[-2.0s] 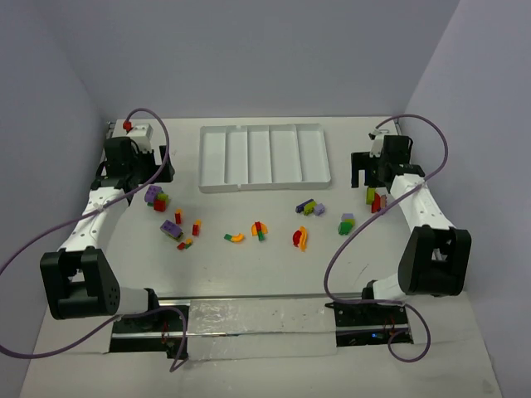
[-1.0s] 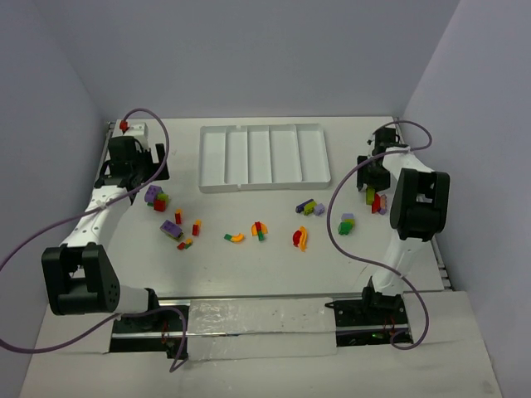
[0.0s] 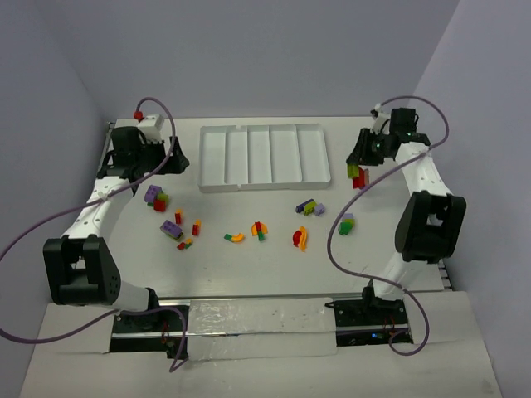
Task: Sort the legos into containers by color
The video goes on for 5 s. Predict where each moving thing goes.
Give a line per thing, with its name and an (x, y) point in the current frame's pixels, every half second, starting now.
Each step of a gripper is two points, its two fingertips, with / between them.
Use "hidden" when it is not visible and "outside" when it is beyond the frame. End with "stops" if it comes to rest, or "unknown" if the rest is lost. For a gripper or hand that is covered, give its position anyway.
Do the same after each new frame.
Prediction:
long lime green brick: (353, 170) (302, 173) (298, 171) (301, 162) (300, 154) (300, 153) (300, 153) (300, 153) (295, 151) (302, 155) (313, 161)
red rounded brick: (358, 179) (307, 186) (302, 184) (303, 176) (301, 168) (300, 166) (300, 165) (300, 165) (301, 168) (284, 165) (263, 161)
purple and tan brick: (365, 178) hidden hidden (306, 177) (304, 173) (304, 172) (304, 172) (304, 172) (304, 176) (287, 174) (265, 170)
robot's left gripper: (166, 162)/(189, 162) (234, 165)/(240, 168) (261, 180)/(263, 183) (259, 183)/(264, 185) (268, 169)/(283, 172) (278, 172)/(297, 175) (283, 170)/(301, 171) (296, 171)/(302, 170) (297, 175)/(303, 175) (279, 181)/(286, 181) (258, 170)/(264, 170)
robot's right gripper: (347, 161)/(353, 163) (293, 162)/(293, 161) (278, 171)/(277, 170) (282, 170)/(284, 173) (300, 142)/(303, 148) (297, 143)/(301, 149) (297, 144)/(301, 150) (298, 144)/(302, 149) (293, 142)/(296, 148) (301, 125)/(306, 129) (309, 155)/(315, 155)

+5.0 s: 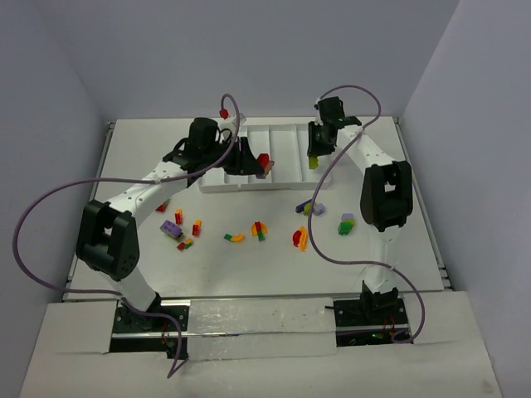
red rounded brick: (263, 161) (261, 153) (259, 148) (258, 150) (250, 136) (235, 110) (253, 127) hidden hidden (264, 144) (264, 144)
purple and tan brick: (265, 170) (264, 162) (265, 156) (264, 157) (275, 153) (296, 144) hidden hidden hidden (280, 142) (280, 142)
robot's left gripper: (258, 170)/(264, 170) (256, 160)/(260, 161) (258, 157)/(259, 157) (258, 159)/(259, 159) (234, 132)/(236, 131) (236, 120)/(242, 119) (249, 137)/(257, 136) (255, 140)/(263, 140) (248, 137)/(269, 138) (228, 117)/(250, 116) (209, 140)/(233, 143)
robot's right gripper: (309, 155)/(315, 155) (294, 157)/(317, 154) (266, 155)/(273, 149) (263, 159)/(264, 158) (272, 155)/(274, 155) (295, 142)/(301, 141) (282, 141)/(289, 140) (283, 130)/(291, 129) (279, 134)/(294, 131) (284, 128)/(307, 123) (324, 201)/(345, 194)

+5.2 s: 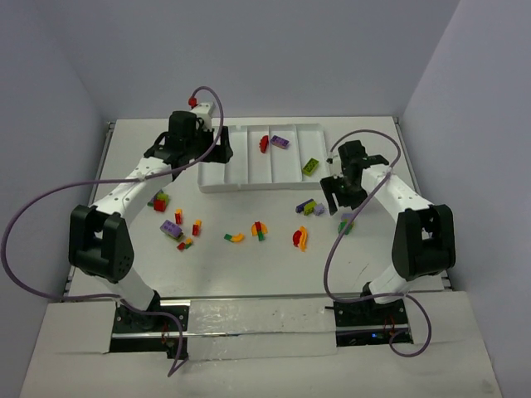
green square brick: (344, 228) (344, 228) (336, 212) (319, 190) (298, 184) hidden hidden hidden hidden hidden hidden
lime green square brick: (348, 223) (348, 223) (341, 208) (325, 188) (304, 184) hidden hidden hidden (308, 174) (318, 162) (313, 166)
robot's left gripper: (208, 150)/(232, 152) (205, 150)/(229, 152) (205, 150)/(229, 152) (228, 151)/(247, 161) (282, 172)/(290, 194) (292, 181)/(296, 205) (294, 170)/(299, 193) (296, 178)/(298, 189) (290, 200)/(293, 212) (229, 131)/(239, 133) (234, 144)/(242, 145)
robot's right gripper: (332, 213)/(351, 208) (342, 218)/(358, 216) (345, 221)/(354, 220) (320, 165)/(327, 168) (301, 176)/(303, 185) (300, 179)/(301, 189) (298, 180)/(299, 190) (296, 179)/(297, 189) (313, 171)/(313, 180) (322, 153)/(326, 160) (308, 163)/(316, 165)

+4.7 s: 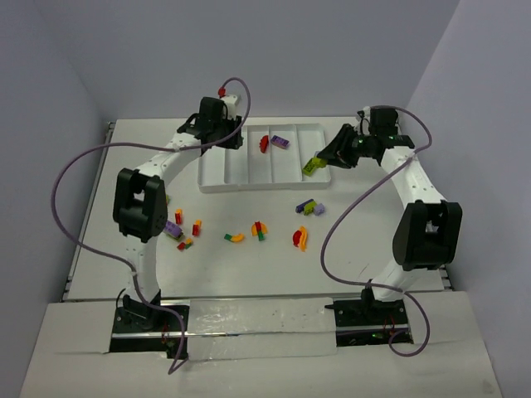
lime green square brick: (319, 162) (310, 168) (309, 169) (296, 168) hidden hidden hidden hidden hidden hidden hidden
small lavender brick: hidden hidden hidden hidden hidden hidden hidden (300, 150) hidden (280, 170) (280, 170)
robot's left gripper: (233, 141)/(242, 142) (234, 143)/(242, 144) (228, 141)/(246, 144) (250, 140)/(266, 148) (274, 167)/(290, 175) (277, 166)/(291, 173) (279, 169)/(287, 172) (269, 183)/(276, 187) (255, 183)/(262, 186) (257, 166)/(264, 169) (263, 154)/(270, 157)
robot's right gripper: (318, 156)/(324, 161) (309, 162)/(317, 163) (305, 163)/(313, 165) (296, 160)/(302, 167) (287, 162)/(291, 170) (280, 164)/(285, 171) (281, 164)/(285, 171) (290, 155)/(297, 161) (280, 158)/(288, 160) (274, 166)/(289, 167) (288, 150)/(312, 155)

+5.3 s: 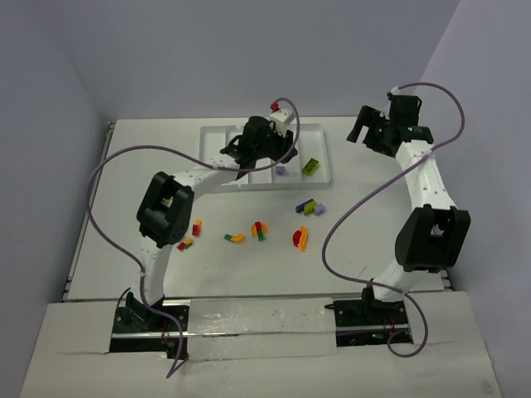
lime green curved brick: (309, 208) (309, 208) (309, 208) (309, 208) (308, 207) (308, 206) (305, 205) (286, 207) (273, 210) (261, 204) (243, 189)
dark purple flat brick: (304, 205) (304, 205) (304, 205) (304, 205) (303, 204) (303, 203) (299, 203) (280, 205) (267, 209) (255, 204) (237, 191)
robot's left gripper: (289, 148)/(296, 152) (307, 151)/(314, 156) (303, 133)/(321, 145) (242, 103)/(263, 111) (223, 151)/(243, 157) (223, 153)/(243, 159) (231, 168)/(246, 173) (252, 188)/(262, 192) (265, 206)/(273, 206) (269, 208)/(272, 207) (241, 190)/(245, 190)
robot's right gripper: (347, 139)/(372, 148) (349, 152)/(374, 159) (347, 157)/(373, 162) (321, 197)/(335, 192) (314, 214)/(327, 208) (316, 215)/(327, 210) (315, 211)/(322, 206) (301, 205)/(307, 198) (281, 213)/(286, 204) (279, 210)/(284, 201) (291, 188)/(297, 181)

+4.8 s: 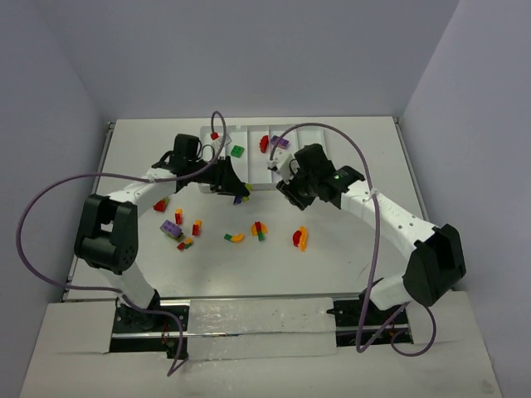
lime green curved brick: (246, 192) (237, 183) (234, 181) (234, 188) (234, 193) (238, 202) (241, 206) (241, 206) (241, 208) (242, 210) (267, 203)
dark purple flat brick: (240, 194) (230, 186) (228, 184) (227, 190) (227, 196) (230, 203) (233, 207) (233, 207) (234, 208) (236, 210) (223, 197)
robot's left gripper: (246, 194)/(250, 193) (234, 182)/(239, 183) (231, 181)/(237, 182) (232, 184)/(236, 184) (234, 192)/(235, 194) (242, 203)/(243, 207) (243, 202)/(244, 206) (243, 203)/(244, 207) (240, 202)/(241, 209) (239, 205)/(240, 208) (226, 192)/(227, 195)
robot's right gripper: (292, 201)/(297, 193) (281, 171)/(287, 165) (277, 165)/(290, 157) (267, 170)/(283, 158) (245, 188)/(251, 182) (240, 197)/(244, 194) (239, 203)/(243, 199) (240, 202)/(242, 200) (242, 204)/(243, 201) (243, 205)/(244, 203) (267, 200)/(270, 198)

